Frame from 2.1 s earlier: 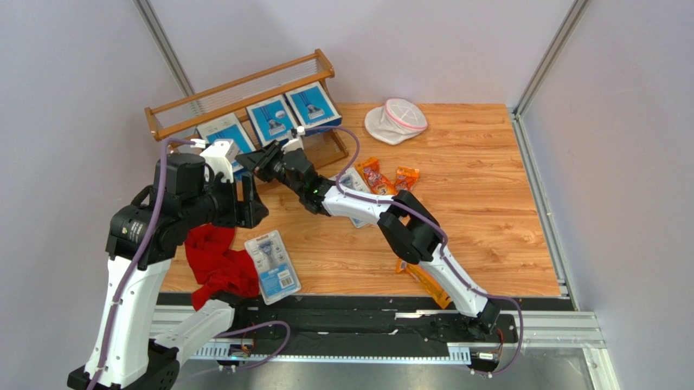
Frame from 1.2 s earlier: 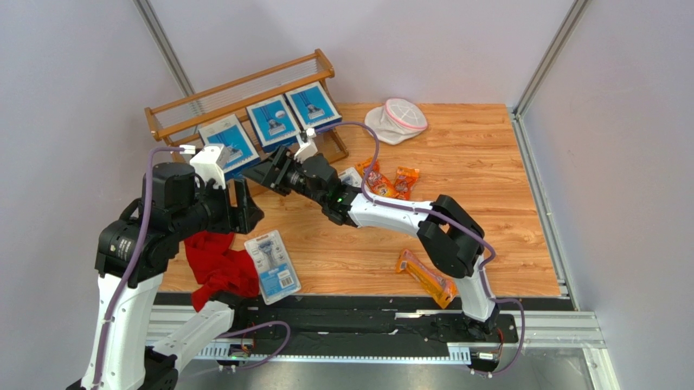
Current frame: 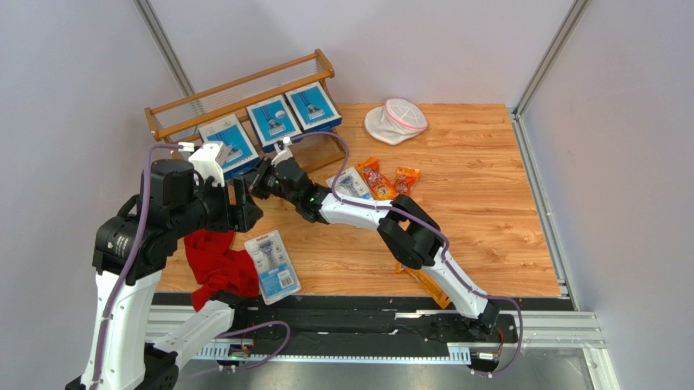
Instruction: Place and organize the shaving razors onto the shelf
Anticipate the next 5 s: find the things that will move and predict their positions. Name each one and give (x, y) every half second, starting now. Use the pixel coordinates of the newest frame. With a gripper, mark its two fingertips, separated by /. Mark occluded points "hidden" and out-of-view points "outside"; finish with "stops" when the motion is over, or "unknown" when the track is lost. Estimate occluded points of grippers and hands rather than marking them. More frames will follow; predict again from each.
white and blue razor blister pack: (272, 266) (272, 266) (272, 266) (272, 266) (272, 266) (272, 266) (272, 266) (272, 266) (272, 266) (273, 266) (277, 252)
robot's left gripper: (235, 209)/(261, 212) (234, 209)/(261, 211) (233, 209)/(260, 211) (234, 209)/(261, 211) (235, 210)/(262, 212) (247, 224)/(272, 225) (259, 237)/(281, 235) (268, 253)/(284, 247) (266, 261)/(282, 254) (272, 263)/(272, 263) (275, 251)/(275, 251)
robot's right gripper: (232, 180)/(232, 180) (231, 179)/(231, 179) (233, 171)/(233, 171) (233, 178)/(233, 178) (247, 195)/(247, 196) (292, 209)/(309, 211) (317, 219)/(343, 220) (325, 228)/(351, 229) (322, 230)/(347, 231) (318, 234)/(342, 235) (319, 235)/(343, 236)

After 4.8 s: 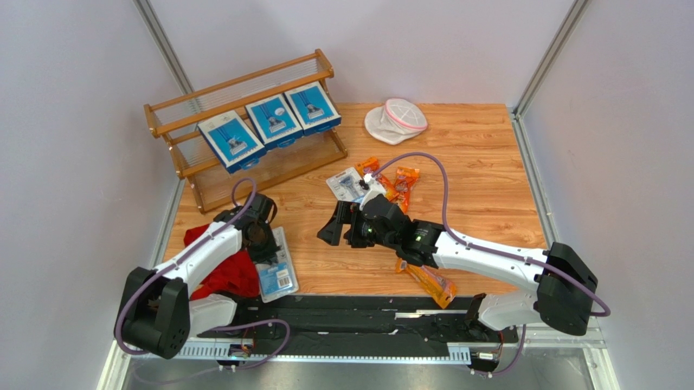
white and blue razor blister pack: (273, 264) (286, 227) (300, 204) (305, 201) (307, 201) (311, 201) (314, 200) (306, 192) (291, 147) (258, 97) (233, 92)
robot's left gripper: (273, 261)/(273, 261) (284, 225)/(284, 225) (299, 204)/(299, 204) (305, 200)/(305, 200) (305, 202)/(305, 202) (302, 209)/(310, 200) (288, 213)/(305, 199) (255, 197)/(280, 189) (224, 211)/(253, 200) (241, 239)/(269, 225) (256, 249)/(280, 234)
robot's right gripper: (319, 235)/(343, 236) (320, 238)/(343, 238) (305, 246)/(326, 239) (310, 238)/(326, 234) (312, 238)/(317, 236) (317, 237)/(321, 236) (320, 234)/(324, 234) (311, 228)/(316, 227) (298, 177)/(301, 177) (271, 128)/(274, 129) (246, 116)/(248, 118)

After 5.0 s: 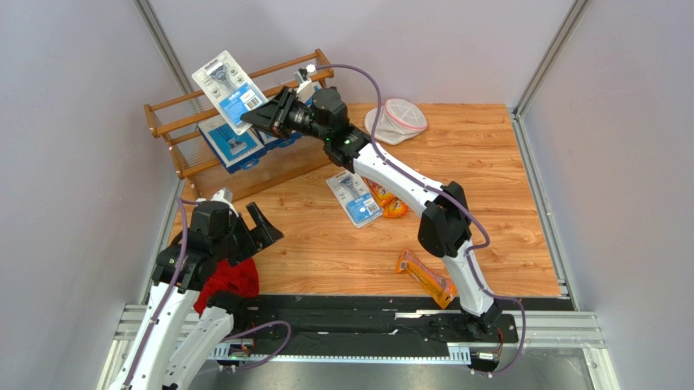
white and blue razor blister pack: (231, 92) (242, 84) (248, 89) stops
robot's right gripper: (245, 115)/(247, 118) (247, 100)/(249, 104) (253, 104)/(255, 108) (255, 101)/(257, 107) (256, 91)/(262, 108) (258, 100)/(267, 119) (271, 105)/(278, 123) (318, 120)/(333, 130) (351, 163)/(375, 160) (350, 174)/(369, 170) (348, 182)/(363, 178)

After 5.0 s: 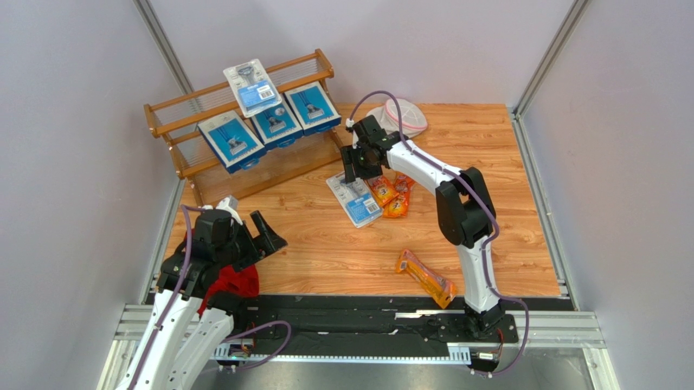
white and blue razor blister pack: (355, 197) (355, 197) (366, 206) (358, 207) (330, 236) (320, 241) (317, 242) (319, 231) (330, 212) (332, 200) (331, 199)
robot's left gripper: (261, 256)/(284, 243) (261, 257)/(285, 243) (266, 256)/(288, 244) (279, 245)/(299, 235) (299, 243)/(318, 237) (307, 238)/(311, 237) (310, 236)/(310, 236) (311, 230)/(311, 230) (322, 207)/(322, 207) (320, 196)/(320, 196) (320, 196)/(320, 196)
robot's right gripper: (348, 182)/(363, 178) (351, 189)/(359, 188) (362, 197)/(364, 197) (356, 199)/(358, 199) (325, 227)/(327, 226) (317, 232)/(319, 232) (311, 236)/(331, 230) (338, 231)/(359, 227) (369, 234)/(378, 235) (359, 236)/(367, 238) (348, 229)/(352, 230)

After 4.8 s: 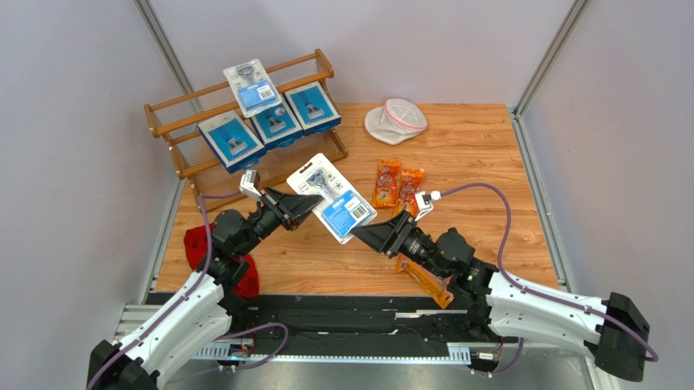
white and blue razor blister pack: (332, 198) (330, 199) (332, 199) (337, 200) (337, 201) (326, 179) (311, 129) (295, 86) (283, 66) (285, 60) (288, 66)
robot's left gripper: (320, 196)/(320, 196) (318, 198)/(318, 198) (317, 209)/(317, 199) (296, 215)/(308, 203) (272, 227)/(295, 217) (257, 233)/(282, 225) (245, 232)/(272, 225) (238, 234)/(267, 228) (233, 234)/(263, 229) stops
robot's right gripper: (352, 230)/(357, 232) (348, 226)/(349, 226) (349, 227)/(349, 227) (353, 227)/(354, 227) (352, 227)/(353, 227) (341, 200)/(342, 201) (332, 149)/(333, 149) (309, 105)/(310, 105) (300, 81)/(301, 82) stops

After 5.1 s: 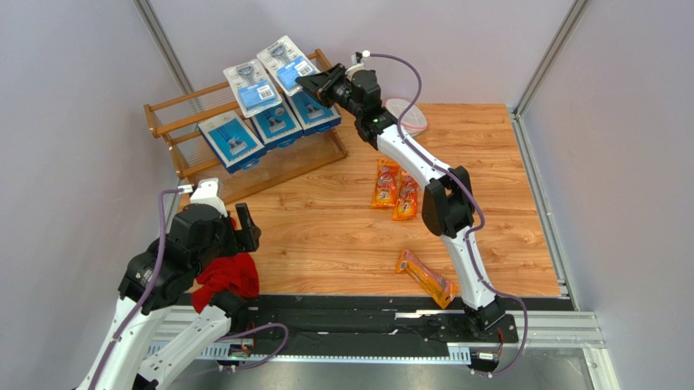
robot's left gripper: (227, 234)/(258, 230) (227, 234)/(258, 230) (227, 234)/(258, 230) (227, 234)/(258, 231) (244, 234)/(274, 232) (292, 237)/(315, 234) (348, 243)/(370, 244) (382, 253)/(404, 254) (397, 259)/(417, 259) (408, 264)/(412, 264) (408, 265)/(408, 265)
robot's right gripper: (300, 79)/(301, 80) (299, 80)/(301, 84) (298, 80)/(306, 96) (305, 82)/(313, 99) (339, 113)/(352, 127) (395, 165)/(417, 175) (419, 203)/(442, 214) (430, 225)/(454, 236) (434, 235)/(459, 246) stops

